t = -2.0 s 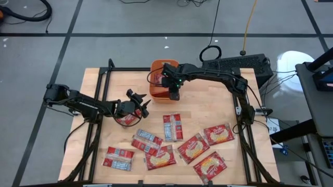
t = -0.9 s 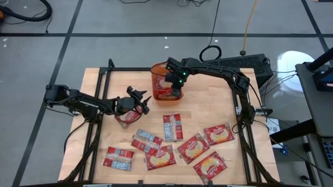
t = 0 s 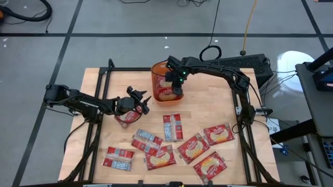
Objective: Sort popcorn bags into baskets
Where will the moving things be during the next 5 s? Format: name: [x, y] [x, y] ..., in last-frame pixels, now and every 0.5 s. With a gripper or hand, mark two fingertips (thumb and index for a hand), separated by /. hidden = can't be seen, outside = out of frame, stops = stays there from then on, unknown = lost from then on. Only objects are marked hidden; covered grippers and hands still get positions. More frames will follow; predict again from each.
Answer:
robot's left gripper: [147, 91]/[151, 96] [147, 92]/[151, 97] [147, 90]/[151, 95] [151, 88]/[154, 94] [150, 87]/[154, 93] [155, 99]/[157, 105] [161, 105]/[163, 112] [161, 99]/[164, 105] [161, 102]/[163, 108] [152, 102]/[155, 108] [148, 110]/[151, 116]
robot's right gripper: [172, 90]/[172, 87] [164, 84]/[164, 82] [168, 89]/[168, 89] [169, 89]/[169, 89] [169, 92]/[169, 92] [171, 86]/[171, 86] [180, 97]/[181, 96] [185, 104]/[185, 103] [187, 97]/[187, 97] [182, 96]/[182, 96] [182, 95]/[183, 95]

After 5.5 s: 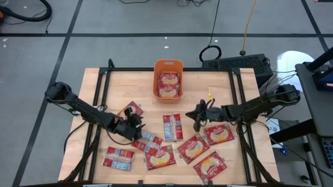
red popcorn bag: [129, 115] [129, 115] [129, 115] [128, 115] [128, 114] [130, 115] [138, 118] [147, 120] [157, 122] [163, 125] [164, 128]
robot's left gripper: [143, 118]/[146, 124] [139, 120]/[141, 127] [129, 125]/[131, 132] [124, 126]/[125, 132] [124, 123]/[125, 129] [124, 122]/[124, 125] [131, 122]/[131, 123] [138, 124]/[138, 124] [149, 121]/[149, 121] [158, 125]/[158, 125] [161, 129]/[161, 131]
robot's right gripper: [185, 115]/[185, 114] [188, 119]/[188, 118] [189, 123]/[189, 123] [190, 125]/[190, 125] [190, 125]/[190, 124] [190, 124]/[190, 123] [187, 121]/[187, 121] [184, 118]/[184, 118] [166, 126]/[167, 123] [162, 127]/[164, 120] [163, 128]/[163, 127]

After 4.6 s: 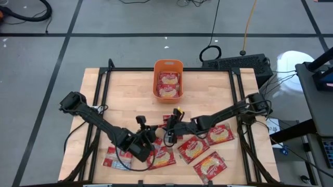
red popcorn bag: [164, 126] [164, 129] [166, 140] [172, 147] [172, 151] [172, 154] [171, 148] [170, 141] [165, 133] [164, 121] [175, 117]
robot's left gripper: [158, 125]/[158, 125] [161, 130]/[162, 133] [156, 133]/[157, 146] [161, 133]/[161, 141] [168, 127]/[165, 139] [170, 137]/[166, 146] [168, 141]/[168, 141] [165, 137]/[165, 138] [158, 126]/[158, 127] [154, 117]/[154, 118] [165, 115]/[165, 117]
robot's right gripper: [162, 127]/[164, 120] [163, 129]/[163, 129] [168, 137]/[168, 136] [176, 147]/[176, 147] [176, 153]/[176, 153] [174, 152]/[174, 152] [174, 147]/[172, 148] [179, 141]/[177, 139] [187, 137]/[191, 131] [179, 133]/[181, 126] [177, 117]/[178, 109]

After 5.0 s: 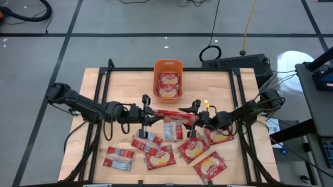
red popcorn bag: [175, 117] [178, 105] [181, 94] [180, 93] [180, 93] [179, 92] [176, 91] [172, 92] stops
robot's left gripper: [165, 115]/[165, 117] [169, 102]/[169, 104] [171, 93]/[171, 94] [169, 86]/[169, 87] [170, 91]/[170, 92] [171, 91]/[171, 93] [165, 86]/[166, 94] [148, 77]/[150, 86] [166, 80]/[167, 90] [171, 85]/[171, 94] [171, 89]/[170, 92]
robot's right gripper: [177, 117]/[179, 109] [176, 104]/[179, 96] [176, 96]/[178, 88] [177, 100]/[178, 92] [176, 100]/[177, 93] [178, 97]/[178, 95] [175, 94]/[175, 93] [172, 94]/[173, 93] stops

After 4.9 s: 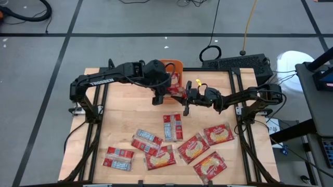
red popcorn bag: [170, 92] [170, 92] [169, 80] [168, 52] [173, 52] [171, 61] [169, 66] [169, 70] [169, 73] stops
human hand: outside outside outside outside [155, 184]/[158, 179] [154, 181]/[158, 176] [148, 178]/[155, 171] [149, 176]/[157, 169] [150, 176]/[158, 169] [151, 175]/[159, 166] [155, 172]/[161, 164]
robot's left gripper: [171, 89]/[170, 93] [171, 90]/[171, 91] [166, 81]/[166, 82] [166, 51]/[166, 52] [174, 51]/[174, 52] [172, 61]/[172, 61] [169, 65]/[169, 66] [168, 70]/[168, 71] [169, 73]/[169, 74] [169, 73]/[169, 76] [169, 66]/[169, 73]
robot's right gripper: [171, 96]/[171, 95] [171, 95]/[172, 92] [178, 98]/[180, 91] [183, 113]/[184, 105] [189, 117]/[189, 110] stops

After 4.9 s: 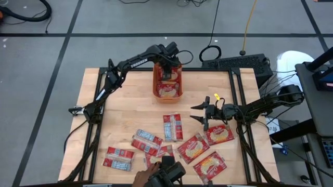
human hand: [153, 171]/[159, 163] [163, 176]/[170, 170] [162, 174]/[169, 167] [160, 172]/[168, 166] [159, 174]/[165, 167] [159, 172]/[164, 165] [157, 177]/[163, 169] outside outside outside outside
robot's left gripper: [169, 67]/[169, 73] [176, 71]/[175, 76] [179, 73]/[178, 75] [178, 71]/[178, 73] [175, 68]/[174, 70] [172, 71]/[172, 73] [172, 69]/[172, 71] [169, 73]/[169, 76] [164, 103]/[163, 105] [163, 110]/[163, 112] [164, 113]/[164, 115]
robot's right gripper: [190, 116]/[190, 108] [190, 116]/[190, 108] [190, 116]/[190, 108] [190, 116]/[190, 109] [190, 116]/[190, 109] [190, 116]/[190, 109] [190, 117]/[190, 109] [190, 117]/[190, 110] [190, 122]/[191, 115] [184, 139]/[183, 131] [179, 143]/[178, 136]

